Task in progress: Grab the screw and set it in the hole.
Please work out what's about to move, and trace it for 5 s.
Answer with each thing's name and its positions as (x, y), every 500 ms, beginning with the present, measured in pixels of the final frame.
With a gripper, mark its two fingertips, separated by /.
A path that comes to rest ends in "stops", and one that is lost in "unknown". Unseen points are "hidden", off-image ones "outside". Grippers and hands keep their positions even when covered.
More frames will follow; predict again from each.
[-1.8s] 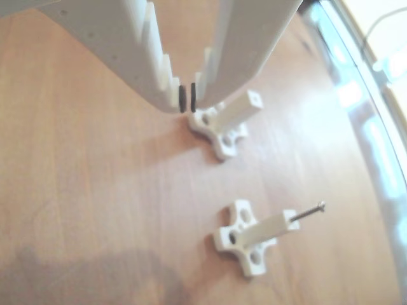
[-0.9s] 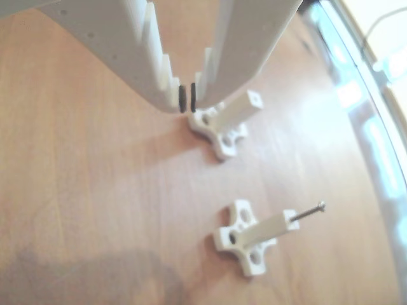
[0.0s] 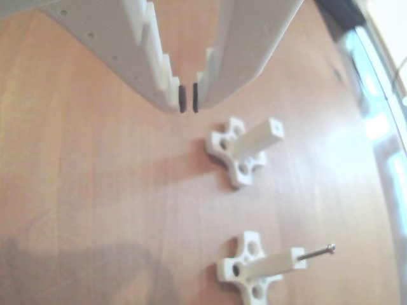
silver screw: (317, 253) (349, 224) (328, 219) (291, 219) (296, 194) (257, 178) (218, 165) (210, 151) (202, 141) (198, 138) (200, 139)
white gripper: (183, 109)/(196, 109) (182, 110)/(190, 109) (182, 110)/(187, 110) (182, 114)/(190, 114) (183, 124)/(208, 123) (183, 120)/(227, 120) (182, 114)/(236, 115) (182, 114)/(239, 115) stops

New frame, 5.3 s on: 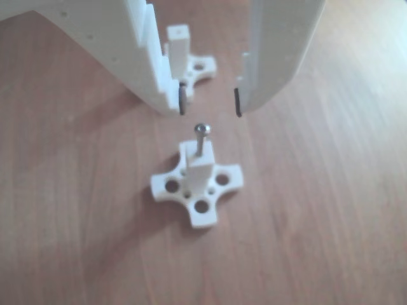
silver screw: (201, 139) (204, 130) (207, 121) (216, 103) (220, 95) (216, 96) (208, 100) (201, 103) (196, 103) (190, 101) (187, 100)
white gripper: (182, 112)/(239, 113) (182, 111)/(239, 113) (182, 111)/(239, 112) (182, 111)/(239, 112) (182, 111)/(236, 112) (182, 111)/(230, 112) (182, 111)/(224, 112) (182, 112)/(217, 112) (182, 112)/(208, 112) (182, 112)/(199, 112) (182, 112)/(193, 112)

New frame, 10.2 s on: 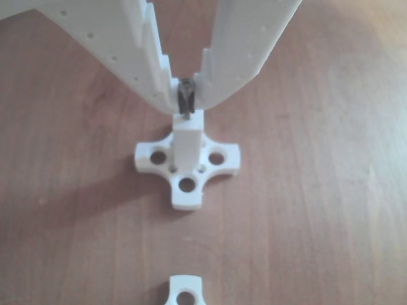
silver screw: (186, 99) (187, 99) (190, 99) (202, 98) (213, 97) (204, 80) (207, 68) (259, 70) (311, 71) (336, 78) (289, 91)
white gripper: (182, 111)/(193, 111) (182, 111)/(194, 110) (182, 111)/(199, 110) (182, 111)/(219, 111) (182, 111)/(238, 112) (182, 111)/(231, 111) (182, 111)/(222, 111) (182, 110)/(208, 110) (182, 110)/(195, 110) (182, 110)/(187, 109) (182, 110)/(187, 109)

